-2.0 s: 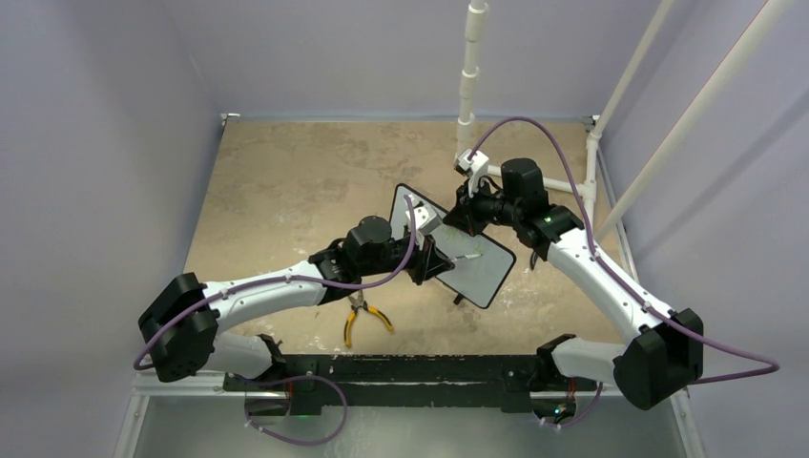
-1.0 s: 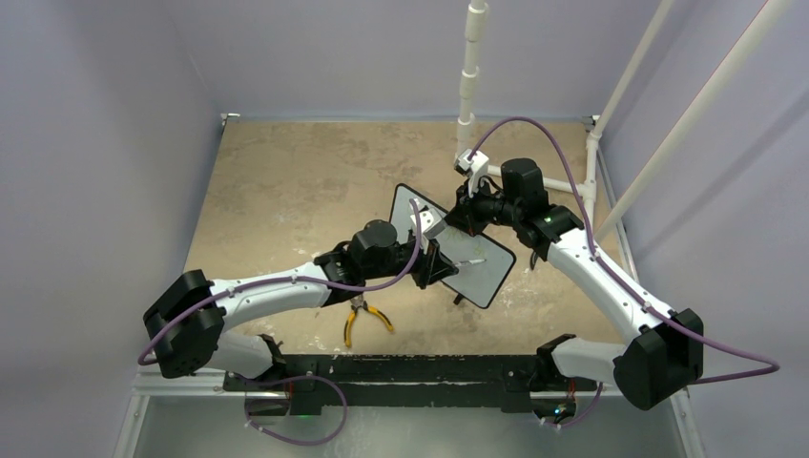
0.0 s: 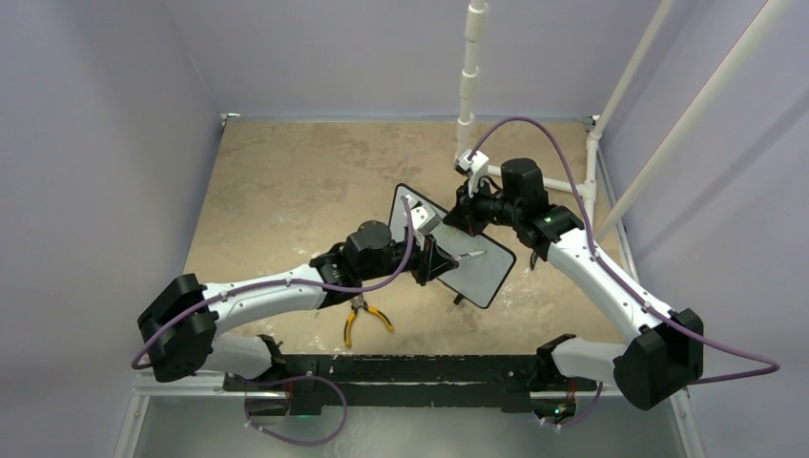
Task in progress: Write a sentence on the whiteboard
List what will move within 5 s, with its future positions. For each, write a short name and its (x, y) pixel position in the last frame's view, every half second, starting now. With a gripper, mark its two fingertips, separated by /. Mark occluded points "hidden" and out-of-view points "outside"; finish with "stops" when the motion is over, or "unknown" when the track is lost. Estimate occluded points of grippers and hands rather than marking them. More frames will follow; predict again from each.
white marker pen: (464, 256) (451, 252) (439, 248) (425, 244) (411, 239) (397, 235) stops
robot's left gripper: (455, 259)/(458, 262) (451, 262)/(453, 264) (444, 258)/(446, 261) (399, 243)/(401, 245) (378, 245)/(381, 247) (385, 241)/(388, 244) (386, 236)/(389, 238) stops
robot's right gripper: (444, 218)/(444, 218) (444, 218)/(444, 218) (444, 218)/(444, 218) (444, 218)/(444, 218) (444, 220)/(444, 220) (444, 220)/(444, 220) (444, 220)/(444, 220) (438, 221)/(450, 209) (446, 225)/(472, 203) (474, 228)/(503, 212) (488, 231)/(509, 224)

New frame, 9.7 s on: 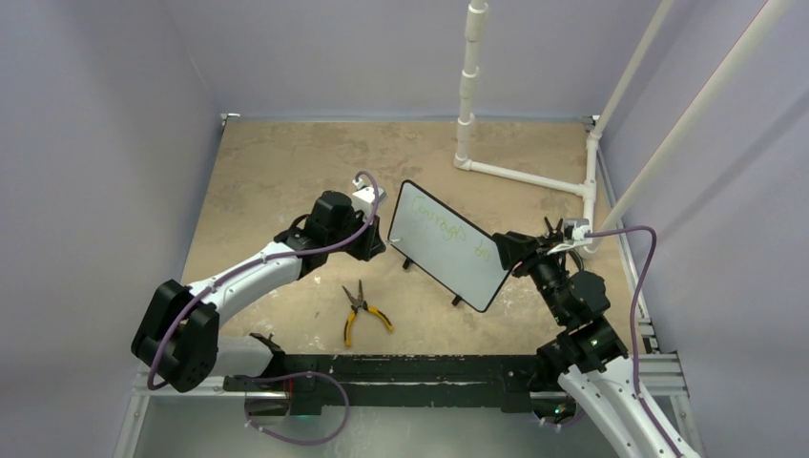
white marker pen: (386, 242) (388, 243) (391, 236) (393, 230) stops
robot's left gripper: (382, 246)/(384, 247) (385, 246)/(388, 248) (386, 242)/(389, 244) (388, 235)/(390, 237) (391, 228)/(394, 229) (395, 228)/(397, 230) (395, 227)/(397, 229) (391, 241)/(393, 243) (390, 239)/(392, 240) (390, 236)/(393, 237) (388, 232)/(390, 234)

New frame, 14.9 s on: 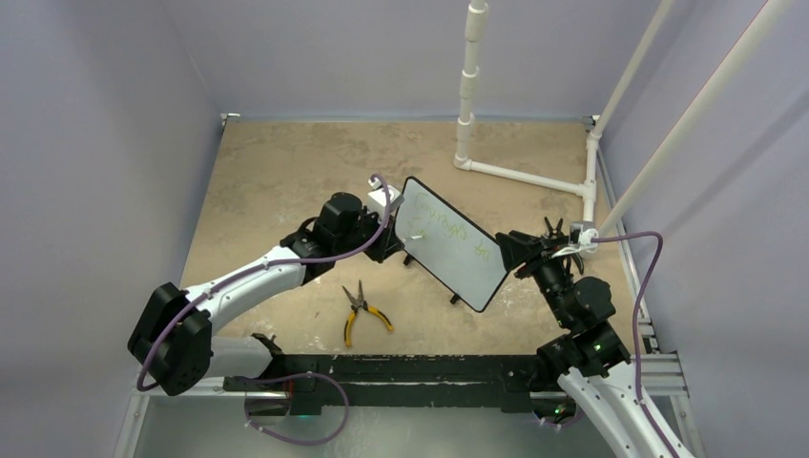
white marker pen: (406, 239) (407, 239) (408, 240) (410, 241) (412, 242) (415, 245) (415, 245) (413, 240) (415, 241) (417, 245) (418, 249)

